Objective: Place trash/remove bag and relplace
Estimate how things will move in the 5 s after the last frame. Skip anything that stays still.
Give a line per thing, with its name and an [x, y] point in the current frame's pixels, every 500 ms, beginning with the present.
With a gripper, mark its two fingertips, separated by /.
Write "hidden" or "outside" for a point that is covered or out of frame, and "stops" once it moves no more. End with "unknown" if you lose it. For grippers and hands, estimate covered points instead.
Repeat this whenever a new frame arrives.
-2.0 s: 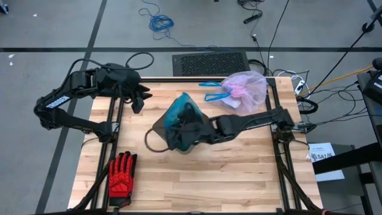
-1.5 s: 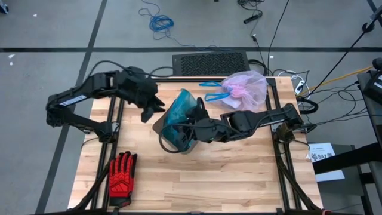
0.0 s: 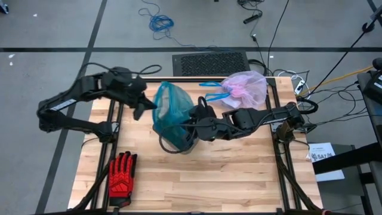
blue plastic trash bag: [174, 116] [173, 115] [173, 114] [174, 114] [176, 115] [175, 114] [176, 113] [177, 115] [183, 110] [188, 104] [188, 108]
small dark grey bin: [181, 125] [181, 125] [181, 125] [181, 125] [181, 125] [181, 125] [181, 125] [181, 125] [192, 121] [201, 117] [201, 120]
robot's left gripper: [157, 107]/[157, 107] [151, 102]/[151, 102] [148, 107]/[148, 107] [151, 107]/[151, 107] [154, 105]/[154, 105] [158, 98]/[158, 98] stops
robot's right gripper: [181, 123]/[181, 123] [183, 116]/[183, 116] [197, 122]/[197, 122] [203, 123]/[204, 123] [189, 126]/[191, 119] [181, 134]/[182, 127] [173, 109]/[174, 108] [180, 121]/[180, 121] [181, 125]/[181, 125] [184, 109]/[184, 109] [194, 106]/[194, 106]

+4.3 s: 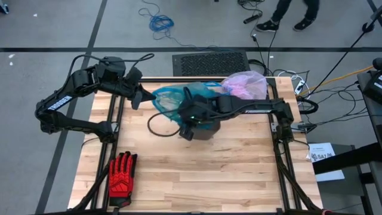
blue plastic trash bag: [187, 105] [188, 104] [187, 112] [187, 114] [190, 114] [194, 115] stops
robot's left gripper: [156, 98]/[156, 98] [156, 97]/[156, 97] [157, 96]/[157, 96] [157, 96]/[157, 96] [166, 97]/[166, 97] [175, 101]/[175, 101] [177, 104]/[177, 104] [177, 110]/[177, 110] [172, 103]/[175, 107] [165, 95]/[168, 101] [177, 89]/[179, 94]
robot's right gripper: [182, 118]/[182, 118] [194, 99]/[194, 99] [197, 119]/[197, 119] [198, 119]/[198, 119] [205, 114]/[209, 108] [204, 113]/[210, 107] [210, 105]/[214, 98] [212, 92]/[216, 86] [209, 95]/[212, 89] [205, 99]/[207, 93] [203, 101]/[205, 94]

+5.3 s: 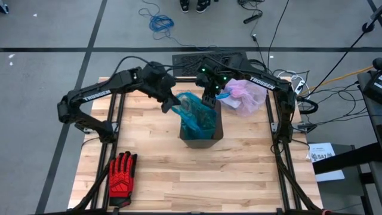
blue plastic trash bag: [196, 114] [196, 114] [195, 113] [198, 112] [200, 110] [202, 109] [202, 111] stops
robot's left gripper: [180, 102]/[180, 103] [178, 102]/[178, 102] [177, 102]/[177, 102] [177, 103]/[177, 103] [177, 100]/[177, 100] [176, 99]/[176, 99] [175, 103]/[175, 103] [175, 104]/[175, 104] [172, 92]/[172, 92] [182, 99]/[182, 100] [187, 100]/[187, 100]
robot's right gripper: [202, 103]/[204, 96] [205, 103]/[206, 101] [207, 112]/[210, 105] [213, 109]/[213, 109] [221, 99]/[221, 99] [224, 94]/[224, 94] [226, 101]/[226, 101] [229, 101]/[229, 101] [229, 96]/[232, 94] [228, 93]/[230, 92] [228, 91]/[228, 91]

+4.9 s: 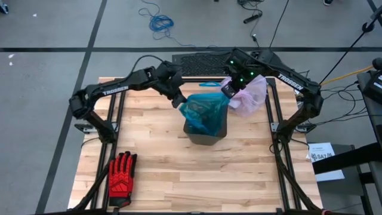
robot's left gripper: [187, 101]/[187, 101] [189, 92]/[189, 92] [193, 89]/[193, 89] [192, 93]/[192, 93] [193, 93]/[193, 93] [190, 95]/[190, 95] [189, 96]/[189, 96] [186, 98]/[186, 98] [184, 99]/[184, 99] [181, 90]/[181, 90] [170, 91]/[169, 93]
robot's right gripper: [228, 91]/[229, 91] [228, 87]/[228, 87] [219, 96]/[219, 96] [222, 96]/[222, 96] [226, 99]/[226, 99] [227, 92]/[227, 92] [217, 110]/[218, 108] [203, 133]/[206, 127] [204, 136]/[204, 136] [207, 136]/[207, 136] [196, 127]/[196, 127]

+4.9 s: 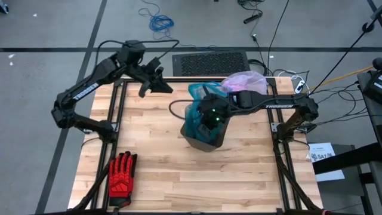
robot's left gripper: [172, 91]/[171, 91] [173, 96]/[171, 100] [180, 106]/[179, 110] [187, 108]/[189, 111] [185, 109]/[186, 112] [188, 109]/[186, 117] [189, 105]/[188, 113] [192, 108]/[190, 115] [188, 108]/[188, 108] [191, 107]/[190, 112] [193, 104]/[191, 112]
robot's right gripper: [197, 129]/[197, 129] [189, 114]/[189, 114] [185, 101]/[185, 101] stops

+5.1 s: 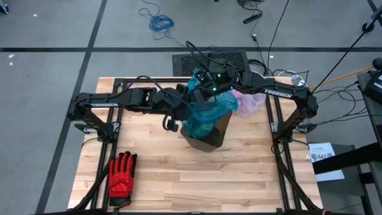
blue plastic trash bag: [207, 107] [204, 107] [193, 109] [192, 113] [194, 112] [196, 109] [198, 107] stops
robot's left gripper: [193, 105]/[192, 111] [190, 111]/[190, 111] [184, 114]/[184, 114] [188, 108]/[188, 108] [187, 82]/[187, 82] [205, 84]/[205, 84] [207, 80]/[207, 80] [209, 80]/[209, 80] [209, 77]/[209, 77] [209, 80]/[209, 80] [210, 87]/[210, 87]
robot's right gripper: [183, 100]/[183, 100] [184, 101]/[184, 101] [194, 99]/[194, 94] [212, 118]/[212, 111] [207, 116]/[207, 116] [223, 109]/[223, 109] [224, 120]/[224, 120] [220, 122]/[220, 120] [192, 118]/[192, 118] [210, 123]/[210, 123] [211, 122]/[211, 122]

